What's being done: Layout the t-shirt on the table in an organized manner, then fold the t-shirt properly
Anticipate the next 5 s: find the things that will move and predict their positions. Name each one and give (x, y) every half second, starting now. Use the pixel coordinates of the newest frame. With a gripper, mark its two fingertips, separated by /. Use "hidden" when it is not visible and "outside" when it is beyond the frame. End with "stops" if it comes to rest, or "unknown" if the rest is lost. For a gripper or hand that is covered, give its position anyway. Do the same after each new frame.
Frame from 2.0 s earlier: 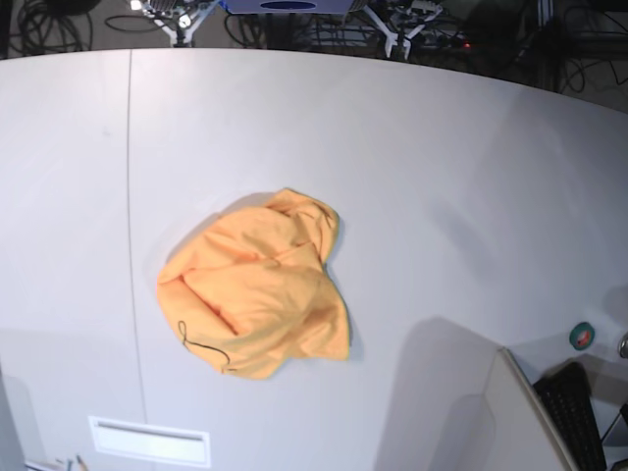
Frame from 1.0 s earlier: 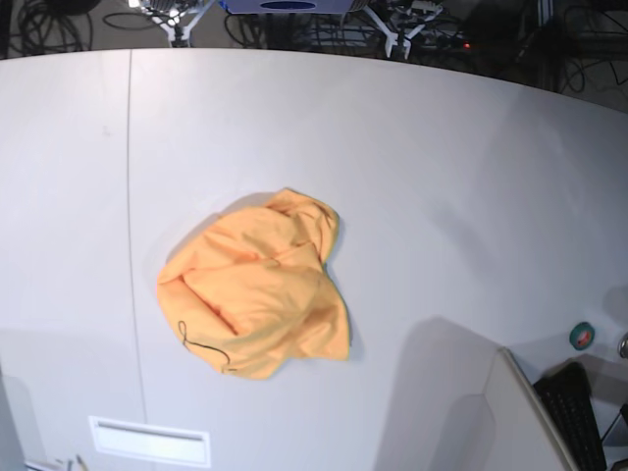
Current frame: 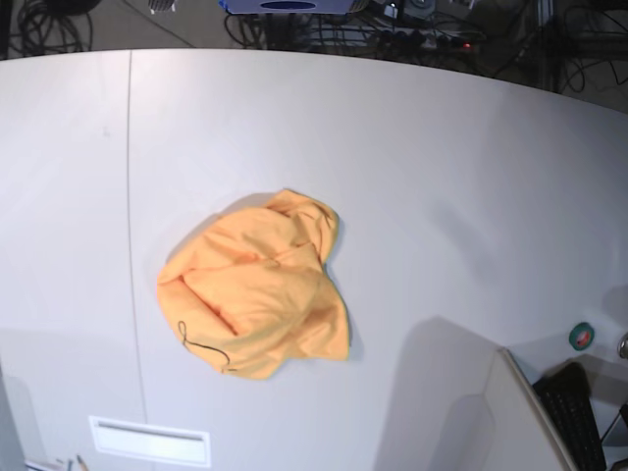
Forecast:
orange t-shirt: (260, 287) (260, 287) (260, 287) (260, 287) (258, 287) (252, 287) (241, 288) (238, 288) stops
robot's left gripper: outside (459, 76)/(459, 76) (444, 166)/(426, 165) (431, 179)/(409, 180) (452, 189)/(430, 189) (446, 198)/(424, 199) (445, 199)/(423, 200) (492, 200)/(452, 205) (330, 243)/(330, 243) (380, 206)/(380, 206) (364, 205)/(364, 205)
robot's right gripper: outside (172, 129)/(171, 129) (283, 246)/(241, 258) (270, 272)/(232, 285) (263, 288)/(261, 288) (143, 337)/(141, 337) (79, 355)/(77, 355) (110, 326)/(79, 324) (167, 301)/(141, 306) (202, 249)/(166, 261) (196, 264)/(157, 273)

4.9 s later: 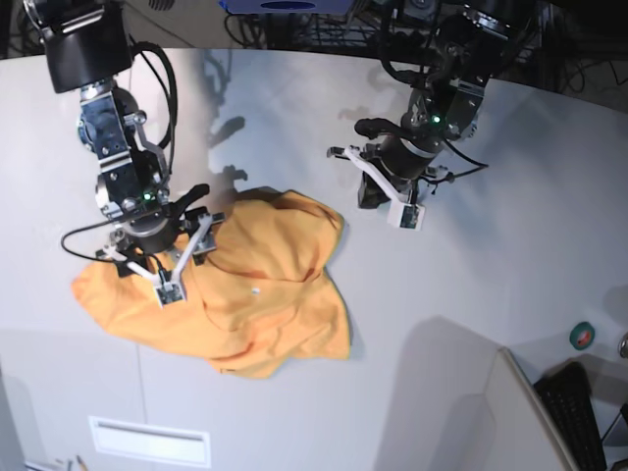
orange t-shirt: (234, 287) (234, 287) (234, 287) (234, 287) (235, 281) (320, 264) (330, 264) (323, 265) (322, 261) (324, 253) (339, 235)
robot's left gripper: (367, 202)/(367, 202) (362, 204)/(362, 204) (354, 207)/(354, 207) (236, 256)/(236, 256) (248, 235)/(248, 235) (433, 221)/(433, 221) (438, 228)/(437, 227) (458, 235)/(458, 235) (442, 214)/(442, 214) (450, 193)/(449, 193) (479, 179)/(479, 179)
robot's right gripper: (197, 269)/(158, 278) (189, 261)/(156, 269) (179, 290)/(177, 291) (160, 331)/(158, 331) (156, 324)/(154, 324) (176, 327)/(174, 327) (104, 284)/(103, 284) (166, 283)/(130, 291) (282, 275)/(254, 298) (306, 279)/(284, 304) (298, 298)/(297, 299)

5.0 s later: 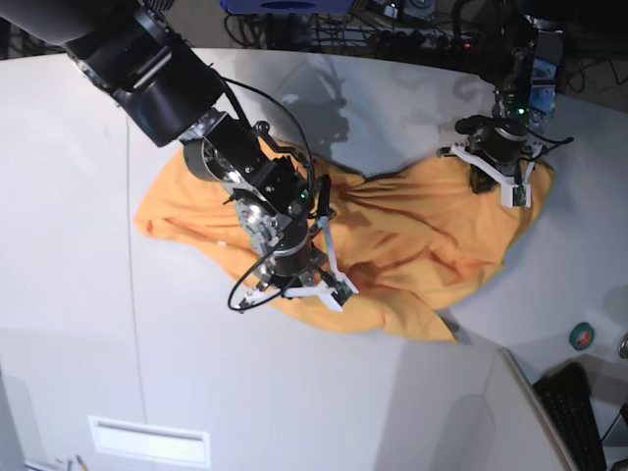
orange t-shirt: (339, 235) (318, 233) (309, 233) stops
robot's left gripper: (479, 179)/(479, 179) (477, 196)/(476, 196) (533, 179)/(533, 179) (525, 141)/(523, 141) (521, 144)/(487, 152) (524, 141)/(490, 149) (523, 142)/(489, 149) (522, 151)/(488, 158) (519, 174)/(484, 181) (518, 221)/(483, 230) (470, 213)/(470, 213)
robot's right gripper: (298, 298)/(297, 299) (202, 332)/(201, 332) (145, 346)/(104, 349) (207, 187)/(194, 192) (222, 167)/(222, 167) (227, 164)/(198, 172) (212, 165)/(205, 166) (206, 164)/(205, 165) (272, 128)/(271, 128) (283, 102)/(280, 104) (191, 163)/(190, 164)

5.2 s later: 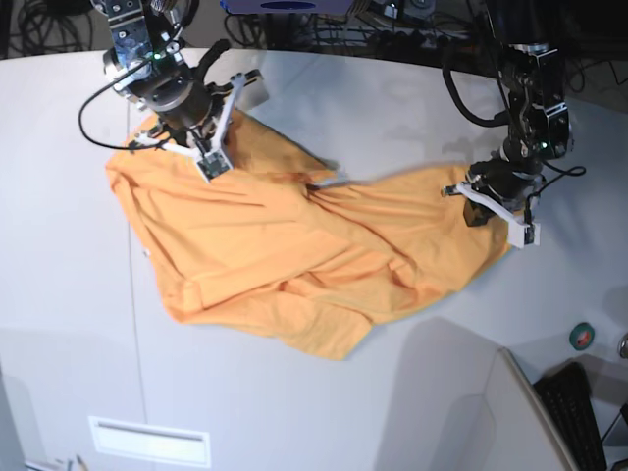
orange t-shirt: (306, 232) (305, 224) (304, 221) (285, 248) (260, 274) (240, 286) (240, 286) (252, 279) (270, 269) (275, 266) (275, 266)
robot's left gripper: (468, 220)/(468, 220) (494, 231)/(494, 231) (542, 197)/(542, 197) (458, 211)/(458, 211) (415, 278)/(415, 278) (452, 220)/(441, 226) (430, 240)/(400, 259) (468, 284)/(466, 284) (461, 203)/(459, 203) (525, 189)/(488, 214) (442, 275)/(426, 302)
robot's right gripper: (224, 151)/(223, 151) (303, 80)/(295, 88) (270, 137)/(237, 162) (206, 171)/(206, 171) (115, 240)/(115, 240) (120, 240)/(120, 240) (132, 214)/(131, 215) (133, 210)/(132, 210) (133, 204)/(133, 204) stops

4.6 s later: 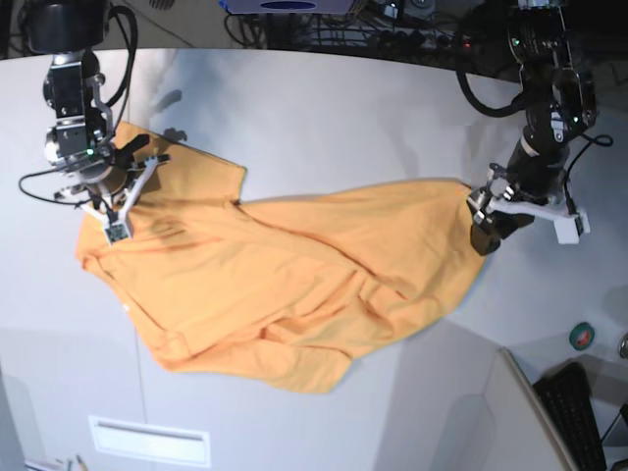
orange t-shirt: (275, 266) (275, 266) (275, 266) (275, 266) (275, 266) (277, 263) (285, 250) (288, 245) (291, 240) stops
robot's left gripper: (514, 221)/(484, 243) (418, 275)/(399, 301) (404, 267)/(383, 288) (401, 269)/(380, 291) (391, 273)/(390, 274) (424, 228)/(424, 228) (420, 127)/(419, 127) (430, 67)/(403, 90) (413, 179)/(387, 204) (414, 190)/(377, 194) (441, 184)/(405, 183)

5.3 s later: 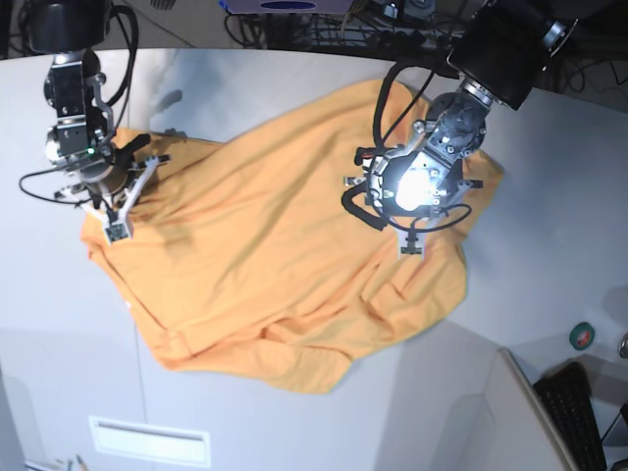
orange t-shirt: (292, 238) (292, 238) (292, 238) (299, 232) (307, 228) (308, 232) (305, 237) (299, 244) (293, 250) (276, 271) (259, 286)
robot's left gripper: (432, 182)/(396, 182) (420, 178)/(405, 177) (430, 188)/(429, 188) (496, 76)/(496, 77) (479, 95)/(479, 96) (470, 115)/(470, 115) (432, 133)/(431, 133) (441, 105)/(440, 105) (484, 214)/(483, 215) (460, 398)/(460, 398) (449, 264)/(448, 265)
robot's right gripper: (134, 202)/(133, 202) (134, 202)/(133, 202) (134, 201)/(134, 202) (134, 202)/(133, 202) (133, 214)/(133, 214) (129, 230)/(129, 230) (127, 224)/(127, 224) (127, 224)/(126, 224) (126, 221)/(126, 221) (111, 231)/(111, 231) (70, 224)/(70, 224)

